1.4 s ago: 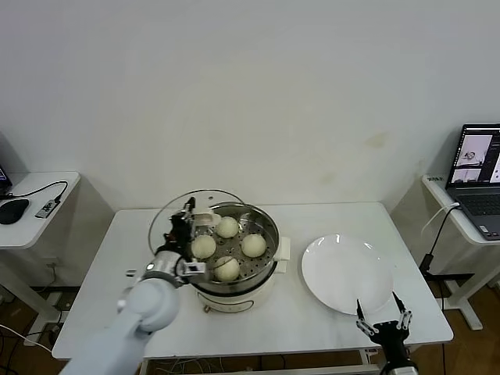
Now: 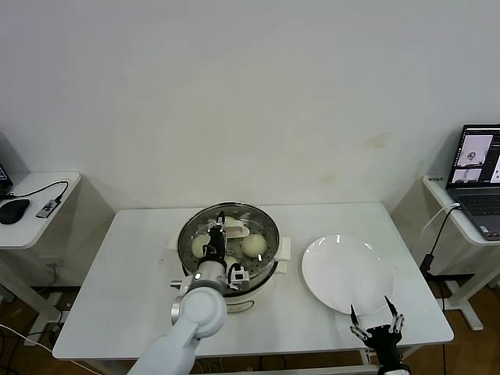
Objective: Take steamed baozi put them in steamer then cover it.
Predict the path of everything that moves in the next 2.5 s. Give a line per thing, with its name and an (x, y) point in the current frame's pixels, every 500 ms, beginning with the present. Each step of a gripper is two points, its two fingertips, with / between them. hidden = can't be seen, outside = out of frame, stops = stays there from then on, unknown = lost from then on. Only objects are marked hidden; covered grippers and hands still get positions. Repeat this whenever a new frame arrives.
left gripper: (222, 212)/(223, 226) (221, 210)/(223, 227) (215, 208)/(221, 232) (193, 228)/(209, 248) (164, 276)/(189, 285) (135, 324)/(170, 321)
right gripper: (351, 305)/(385, 296) (350, 305)/(383, 296) (348, 305)/(381, 297) (343, 307)/(376, 297) (331, 316)/(364, 305) (319, 325)/(351, 312)

